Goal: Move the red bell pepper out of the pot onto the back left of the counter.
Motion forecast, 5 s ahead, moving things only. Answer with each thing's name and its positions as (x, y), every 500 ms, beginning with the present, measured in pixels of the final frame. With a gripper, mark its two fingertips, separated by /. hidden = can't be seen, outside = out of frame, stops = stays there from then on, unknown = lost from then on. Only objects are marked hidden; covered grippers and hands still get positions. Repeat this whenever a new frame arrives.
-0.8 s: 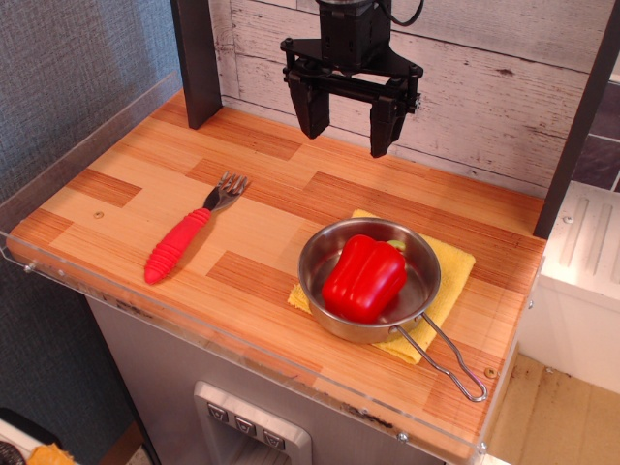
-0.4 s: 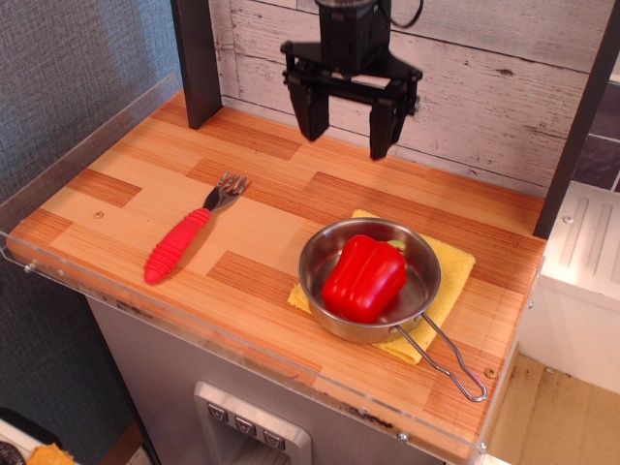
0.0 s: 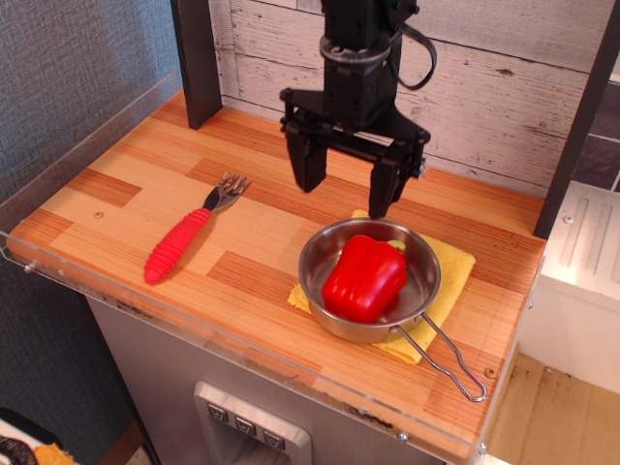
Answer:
red bell pepper: (364, 278) (363, 279) (356, 282) (349, 285) (342, 289) (271, 183) (207, 124) (215, 129) stops
steel pot with wire handle: (372, 284) (371, 284) (368, 286) (364, 288) stops
black robot gripper: (309, 189)/(378, 215) (297, 223)/(368, 252) (299, 246)/(366, 275) (300, 269)/(365, 299) (302, 292)/(363, 323) (234, 192)/(296, 212) (173, 136)/(232, 148) (183, 136)/(237, 149) (179, 132)/(233, 146) (176, 132)/(231, 147) (184, 106)/(249, 120)

